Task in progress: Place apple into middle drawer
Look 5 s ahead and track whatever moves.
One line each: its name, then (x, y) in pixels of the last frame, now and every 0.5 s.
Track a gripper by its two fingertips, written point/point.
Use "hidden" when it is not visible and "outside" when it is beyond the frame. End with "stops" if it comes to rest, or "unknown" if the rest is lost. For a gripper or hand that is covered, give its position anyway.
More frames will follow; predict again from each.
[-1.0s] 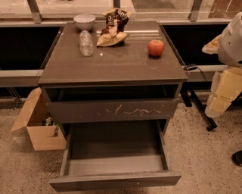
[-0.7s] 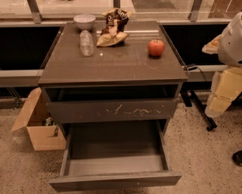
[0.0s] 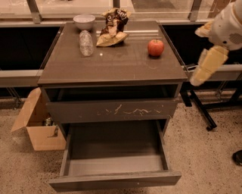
red apple: (156, 48) (156, 48) (156, 48) (156, 48) (156, 48) (156, 48) (156, 48) (153, 45) (148, 39) (148, 41) (147, 47)
robot gripper with yellow fingers: (193, 82)/(196, 33) (179, 70)/(187, 30) (174, 68)/(183, 31) (166, 65)/(179, 31) (156, 60)/(171, 31) (148, 56)/(163, 34) (146, 55)/(154, 41) (146, 50)/(151, 38) (142, 45)/(148, 30) (142, 48)/(148, 32) (143, 55)/(147, 37)

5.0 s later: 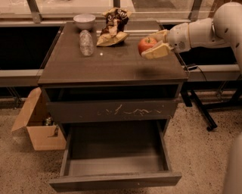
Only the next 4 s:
red apple: (147, 47) (151, 62) (150, 75) (146, 88) (141, 109) (139, 123) (138, 135) (139, 143) (139, 147)
robot gripper with yellow fingers: (143, 55)/(147, 37) (146, 71)/(148, 51) (145, 85)/(147, 65) (142, 98)/(143, 78) (138, 119)/(139, 99) (135, 133)/(137, 114) (134, 144)/(137, 126) (135, 151)/(138, 134) (135, 155)/(138, 139)

